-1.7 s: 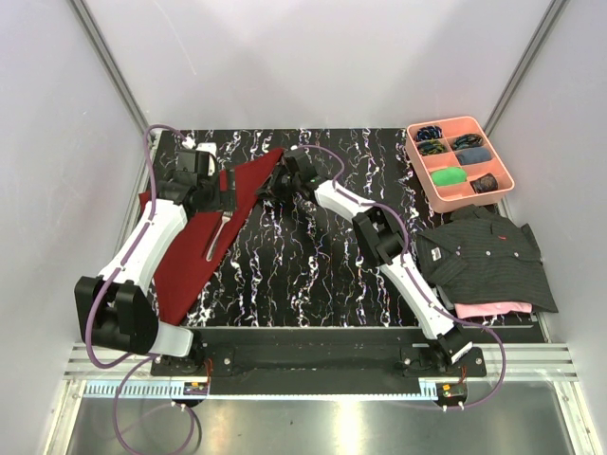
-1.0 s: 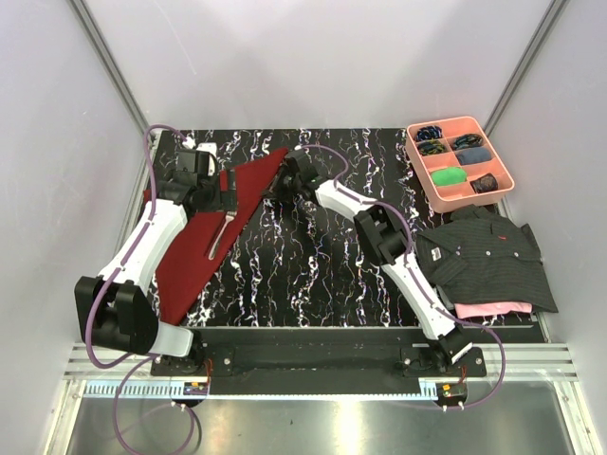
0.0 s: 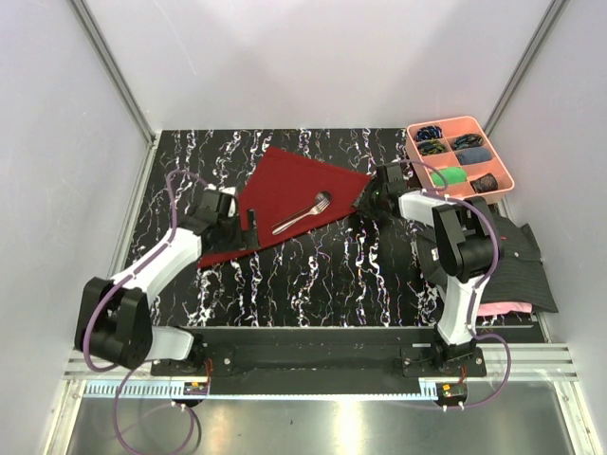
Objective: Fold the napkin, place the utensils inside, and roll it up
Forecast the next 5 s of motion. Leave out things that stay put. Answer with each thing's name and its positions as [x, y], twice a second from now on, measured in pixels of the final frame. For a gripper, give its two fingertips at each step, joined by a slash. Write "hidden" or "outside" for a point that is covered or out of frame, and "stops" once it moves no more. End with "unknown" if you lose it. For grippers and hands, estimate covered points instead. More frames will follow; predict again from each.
left gripper: [256, 247]/[251, 210] [247, 246]/[232, 214] [237, 244]/[213, 218] [236, 242]/[210, 217] [235, 240]/[209, 216] [235, 239]/[208, 215] [235, 230]/[208, 205] [233, 223]/[207, 195] stops
right gripper: [354, 207]/[363, 191] [378, 200]/[380, 186] [402, 193]/[397, 181] [403, 192]/[396, 182] [402, 192]/[394, 183] [402, 192]/[397, 183] [402, 190]/[398, 184] [380, 190]/[377, 186] [333, 192]/[331, 187] [367, 194]/[360, 182] [400, 195]/[391, 179]

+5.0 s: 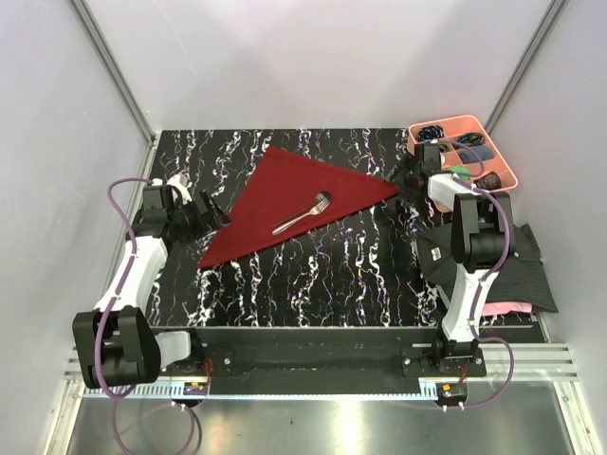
dark red cloth napkin: [289, 201] [289, 201] [289, 201] [289, 201] [289, 201] [285, 202] [280, 202] stops
left gripper: [230, 222]/[205, 192] [230, 222]/[205, 192] [230, 222]/[205, 192] [230, 222]/[205, 192] [230, 222]/[205, 192] [230, 223]/[205, 193] [230, 223]/[205, 193] [229, 228]/[202, 200] [227, 233]/[200, 208] [223, 242]/[203, 223] [217, 253]/[213, 247]
right gripper: [400, 195]/[391, 179] [403, 195]/[394, 181] [405, 193]/[397, 182] [402, 189]/[398, 183] [398, 188]/[396, 183] [353, 181]/[350, 177] [308, 197]/[305, 192] [291, 201]/[293, 185] [277, 205]/[284, 175] [292, 209]/[302, 174] [333, 212]/[346, 180]

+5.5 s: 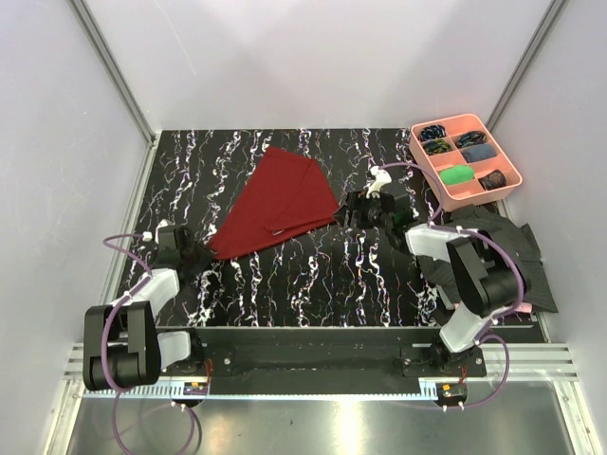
dark red cloth napkin: [278, 202] [278, 202] [282, 200] [289, 197] [295, 196] stops
left gripper: [215, 255]/[211, 249] [212, 256]/[210, 250] [230, 236]/[227, 231] [268, 211]/[267, 206] [302, 210]/[304, 206] [322, 214]/[326, 210] [333, 217]/[342, 207] [309, 209]/[311, 186] [277, 201]/[268, 168] [271, 207]/[258, 175] [263, 213]/[248, 182]
right gripper: [337, 220]/[349, 193] [338, 219]/[353, 193] [341, 219]/[364, 197] [337, 248]/[360, 222] [337, 255]/[360, 232] [348, 253]/[364, 230] [353, 250]/[364, 222] [351, 238]/[357, 204] [348, 223]/[349, 188] [342, 218]/[345, 184] [339, 213]/[344, 183]

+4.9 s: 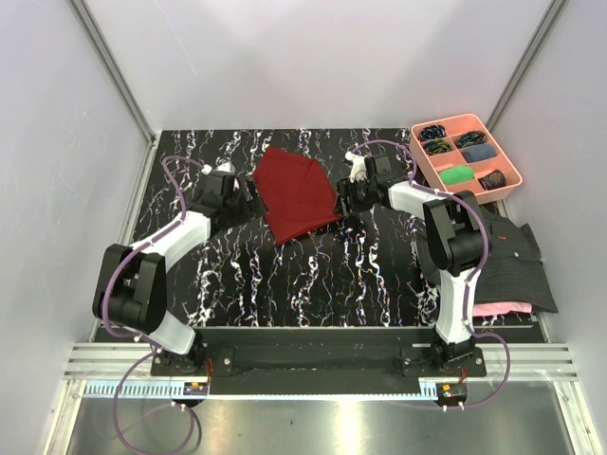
dark red cloth napkin: [297, 194] [306, 201] [323, 219] [335, 239] stops
left gripper: [266, 212]/[250, 181] [264, 223]/[247, 192] [266, 240]/[245, 211] [273, 251]/[246, 224] [274, 253]/[247, 225] [275, 254]/[248, 227] [275, 254]/[248, 227] [274, 254]/[247, 226] [275, 254]/[247, 226] [279, 255]/[253, 226] [285, 257]/[261, 226]
right gripper: [338, 213]/[341, 181] [345, 229]/[350, 209] [350, 260]/[356, 250] [351, 275]/[362, 248] [353, 276]/[365, 239] [354, 281]/[363, 248] [355, 286]/[361, 259] [353, 282]/[358, 267] [358, 273]/[360, 260] [363, 275]/[364, 259] [367, 279]/[367, 261]

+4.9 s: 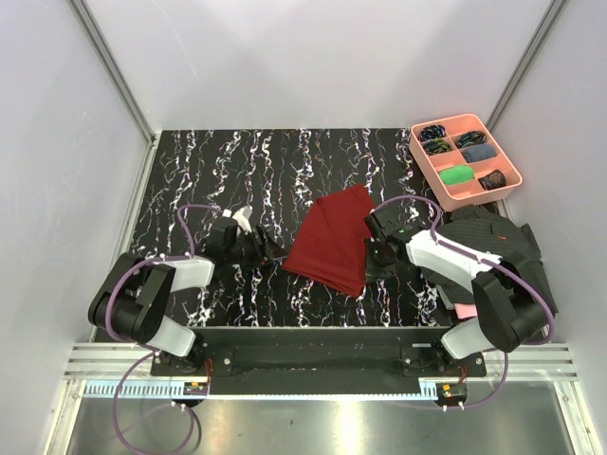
left gripper: [284, 256]/[260, 226] [287, 261]/[264, 231] [286, 266]/[274, 249] [285, 267]/[281, 260] [284, 264]/[281, 258] [284, 263]/[281, 257] [281, 260]/[272, 246] [277, 255]/[256, 227] [278, 262]/[258, 231] [279, 272]/[269, 238] [281, 280]/[279, 244]
right gripper: [367, 279]/[367, 261] [368, 279]/[367, 258] [352, 272]/[350, 240] [323, 276]/[311, 244] [299, 291]/[278, 266] [294, 292]/[276, 273] [297, 288]/[285, 276] [307, 286]/[299, 277] [313, 278]/[307, 271] stops

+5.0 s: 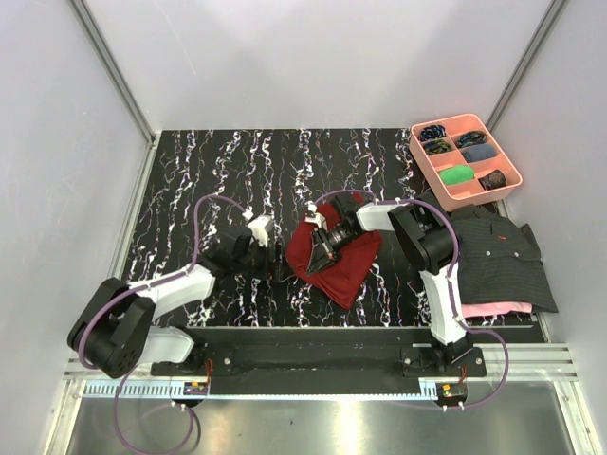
left gripper: [281, 281]/[279, 244] [281, 278]/[280, 244] [287, 270]/[285, 255] [291, 265]/[288, 258] [293, 262]/[290, 257] [291, 262]/[288, 256] [290, 262]/[287, 255] [287, 259]/[277, 238] [286, 261]/[271, 228] [291, 273]/[276, 236] [299, 281]/[284, 242]
right gripper: [311, 274]/[307, 270] [311, 274]/[307, 270] [311, 274]/[307, 270] [316, 271]/[314, 251] [320, 272]/[317, 235] [316, 294]/[296, 268] [312, 290]/[295, 272] [313, 283]/[305, 275] [316, 283]/[311, 277] stops

